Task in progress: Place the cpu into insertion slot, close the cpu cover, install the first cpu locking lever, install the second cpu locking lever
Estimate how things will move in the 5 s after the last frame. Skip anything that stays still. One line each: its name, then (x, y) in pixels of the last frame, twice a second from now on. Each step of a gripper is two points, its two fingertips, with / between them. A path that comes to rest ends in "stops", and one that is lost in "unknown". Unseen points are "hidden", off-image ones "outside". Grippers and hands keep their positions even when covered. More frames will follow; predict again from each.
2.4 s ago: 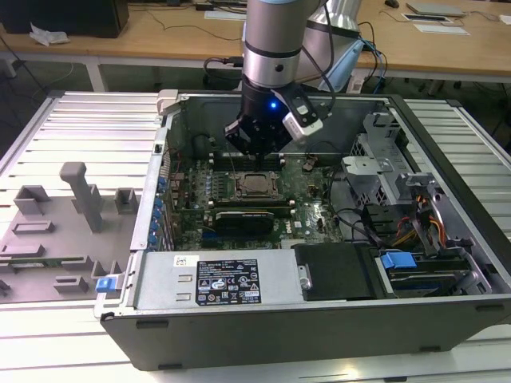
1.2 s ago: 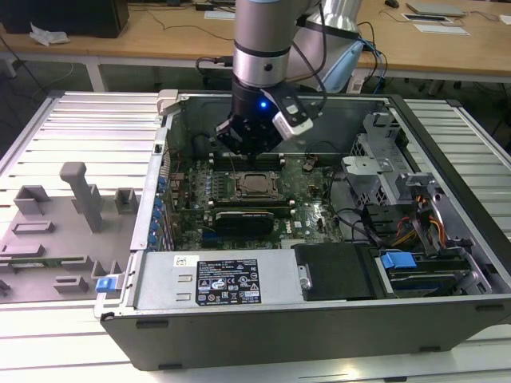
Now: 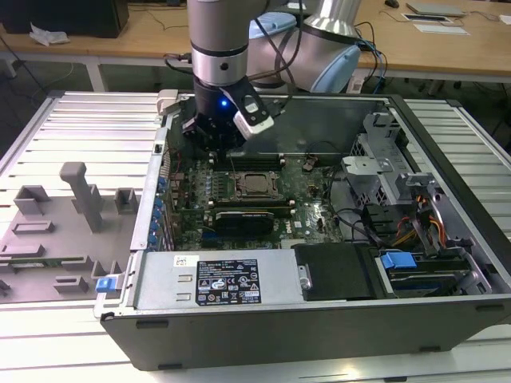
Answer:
first metal cpu locking lever: (232, 160) (232, 160) (232, 160) (232, 160) (236, 161) (244, 163) (252, 165) stops
gripper: (223, 164)/(222, 164) (223, 161)/(222, 161) (223, 156)/(222, 157) (220, 151)/(219, 152) (221, 149)/(221, 149) (230, 149)/(230, 149) (246, 150)/(246, 150) (249, 150)/(249, 150) (254, 150)/(254, 150) (256, 152)/(256, 152) (257, 157)/(257, 157)

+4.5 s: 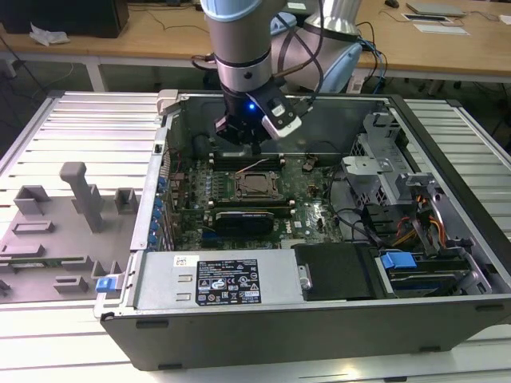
gripper: (256, 152)/(256, 152) (257, 157)/(257, 157) (257, 160)/(257, 160) (258, 160)/(257, 160) (259, 158)/(259, 159) (259, 161)/(259, 161) (259, 163)/(259, 163) stops

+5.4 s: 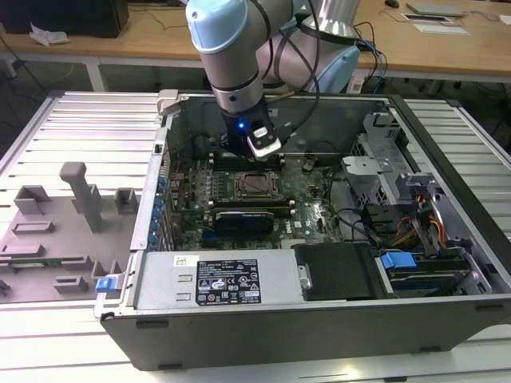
gripper: (262, 167)/(261, 167) (262, 169)/(262, 169) (262, 170)/(262, 170) (262, 169)/(262, 169) (263, 167)/(263, 167) (264, 162)/(264, 163) (264, 160)/(264, 160) (256, 161)/(256, 161) (252, 162)/(252, 162) stops

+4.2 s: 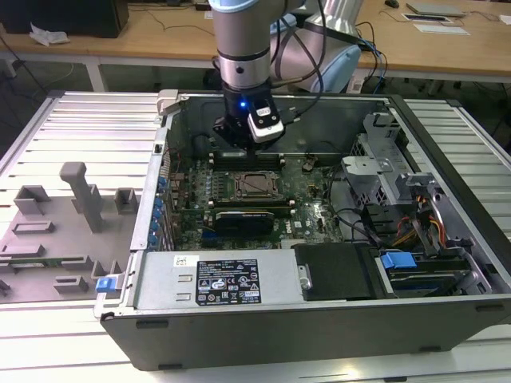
gripper: (253, 162)/(252, 162) (251, 163)/(251, 163) (252, 164)/(252, 164) (256, 164)/(256, 164) (256, 168)/(256, 168) (256, 174)/(256, 174) stops

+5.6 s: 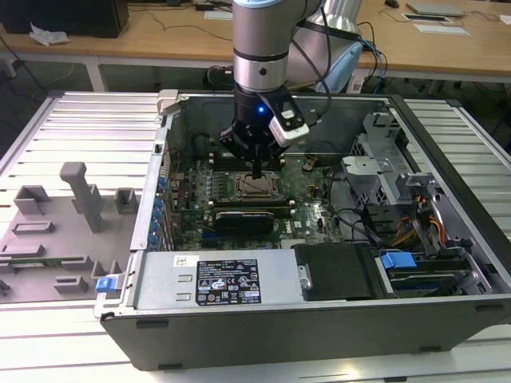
gripper: (257, 176)/(257, 176) (257, 181)/(257, 181) (258, 181)/(257, 181) (258, 186)/(257, 186) (253, 187)/(253, 187) (246, 190)/(246, 190) (246, 191)/(245, 191) (246, 189)/(245, 189) (245, 188)/(245, 188) (246, 188)/(245, 188) (245, 192)/(245, 192)

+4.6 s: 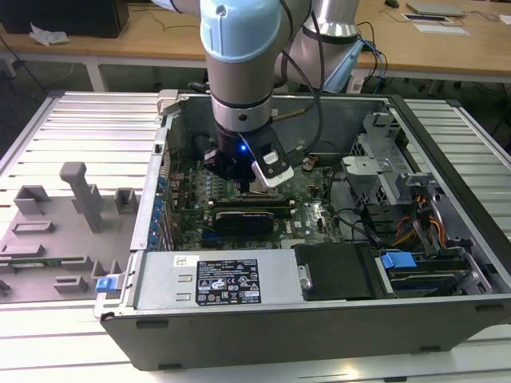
gripper: (246, 189)/(245, 189) (245, 192)/(245, 192) (244, 192)/(243, 192) (242, 195)/(242, 195) (239, 196)/(239, 196) (237, 198)/(237, 198) (235, 195)/(235, 195) (235, 195)/(235, 195) (235, 195)/(234, 195) (235, 195)/(234, 195) (235, 187)/(235, 187)

